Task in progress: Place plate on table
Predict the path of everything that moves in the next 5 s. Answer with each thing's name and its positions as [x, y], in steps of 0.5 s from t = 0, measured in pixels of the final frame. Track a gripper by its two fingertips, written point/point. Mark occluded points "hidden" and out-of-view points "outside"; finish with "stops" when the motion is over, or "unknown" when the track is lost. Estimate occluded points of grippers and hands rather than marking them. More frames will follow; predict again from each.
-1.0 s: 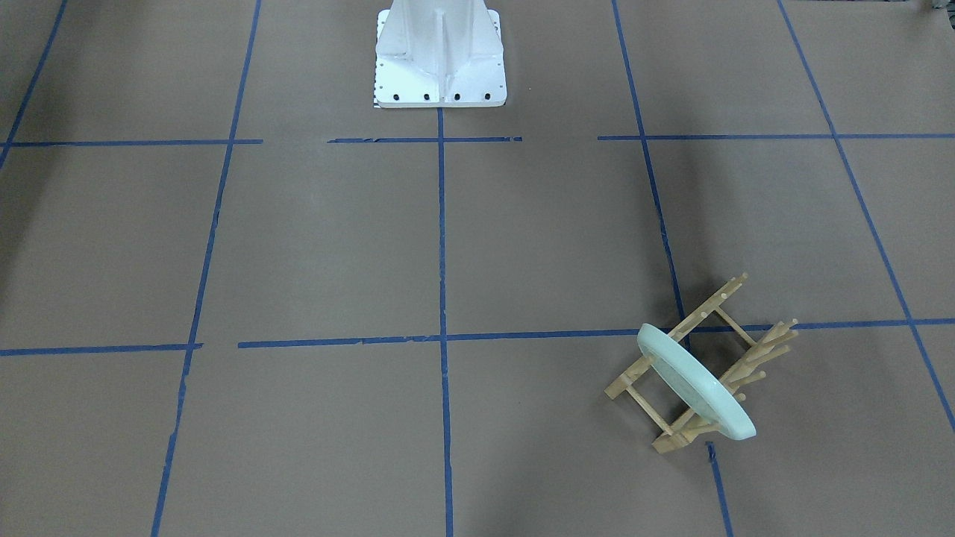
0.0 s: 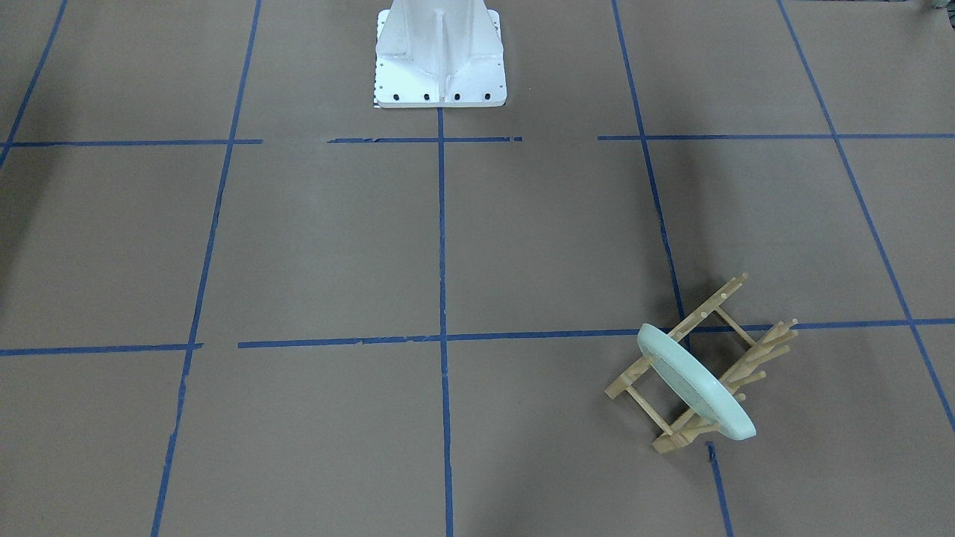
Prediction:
light green plate: [695, 382] [695, 382] [695, 382] [695, 382] [695, 382] [695, 382] [684, 360] [663, 317] [641, 273] [606, 235] [570, 213]
robot's left gripper: outside outside [948, 270]/[928, 276] [826, 317]/[819, 331] [728, 348]/[722, 361] [717, 368]/[701, 379] [704, 387]/[693, 395] [699, 383]/[698, 383] [690, 297]/[689, 297] [565, 236]/[563, 237] [523, 227]/[521, 228]

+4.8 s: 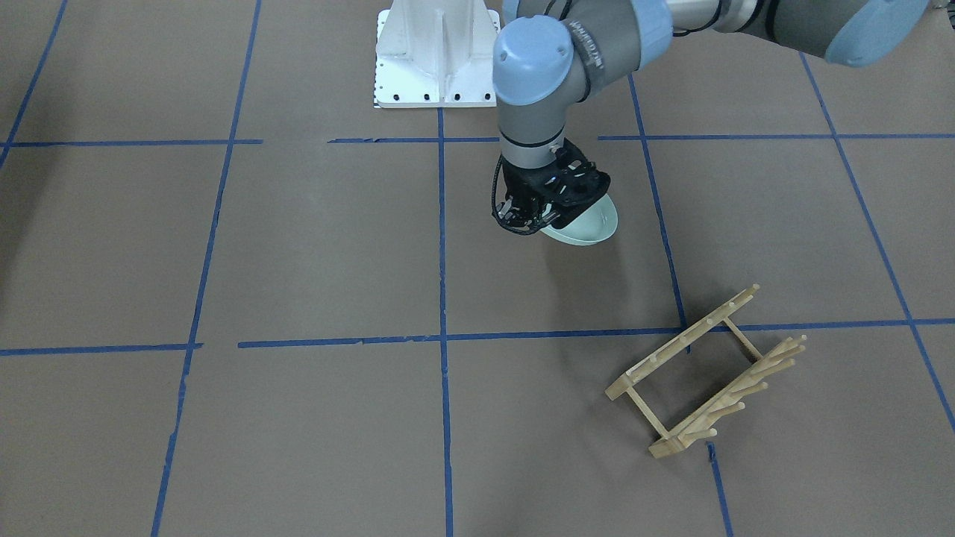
light green plate: [575, 215] [564, 211] [553, 207] stops
robot's left gripper: [532, 223]/[530, 224] [515, 222]/[512, 224] [536, 215]/[500, 231] [738, 246]/[669, 261] outside outside outside outside outside outside outside

